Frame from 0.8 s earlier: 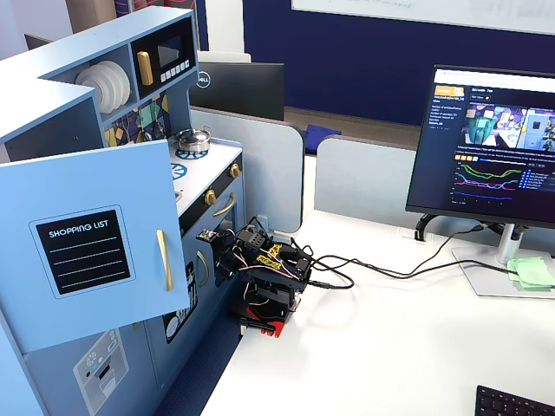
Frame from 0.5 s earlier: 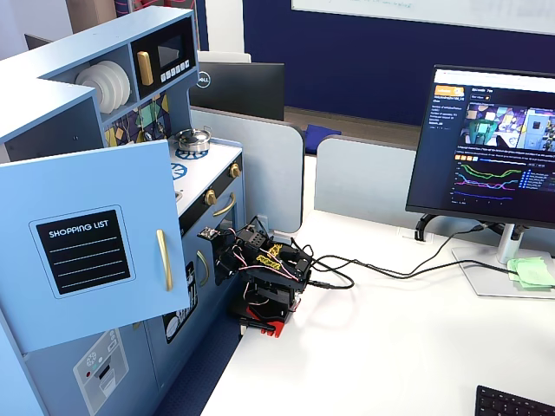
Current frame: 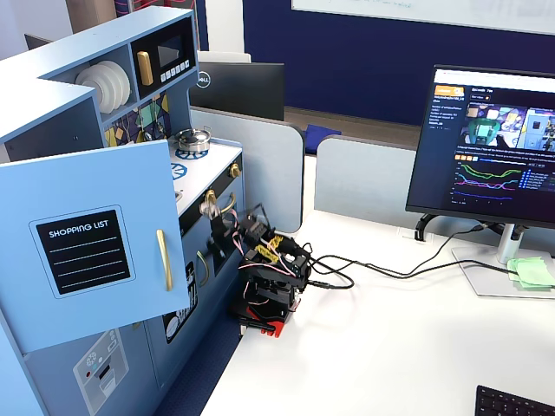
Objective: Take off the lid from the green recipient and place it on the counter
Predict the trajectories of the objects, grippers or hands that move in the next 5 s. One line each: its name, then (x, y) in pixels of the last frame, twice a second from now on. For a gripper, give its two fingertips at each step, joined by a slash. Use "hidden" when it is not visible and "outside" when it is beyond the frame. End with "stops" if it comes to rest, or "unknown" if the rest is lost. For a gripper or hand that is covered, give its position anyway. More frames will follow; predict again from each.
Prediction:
green lid: hidden hidden hidden hidden hidden hidden (170, 134) (171, 157) (172, 173) stops
black gripper: (213, 264)/(219, 269) (180, 180)/(173, 197) (162, 171)/(157, 188) (155, 168)/(151, 183) (152, 170)/(150, 179) (153, 164)/(151, 170) (174, 143)/(172, 147) (180, 159)/(178, 163) (180, 174)/(178, 179) (192, 189)/(194, 199) (202, 223)/(212, 237)

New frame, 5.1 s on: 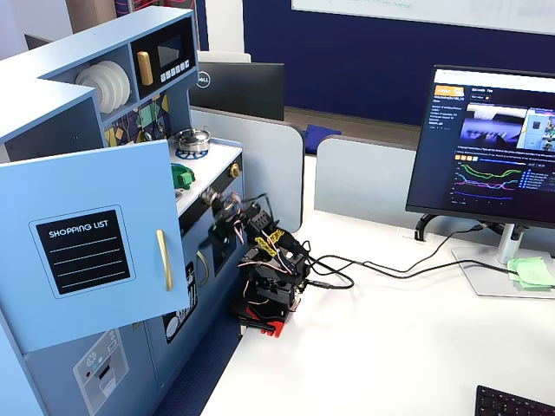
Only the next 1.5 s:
black gripper: (199, 244)/(215, 258) (208, 276)/(217, 286) (215, 284)/(218, 286) (215, 284)/(218, 286)

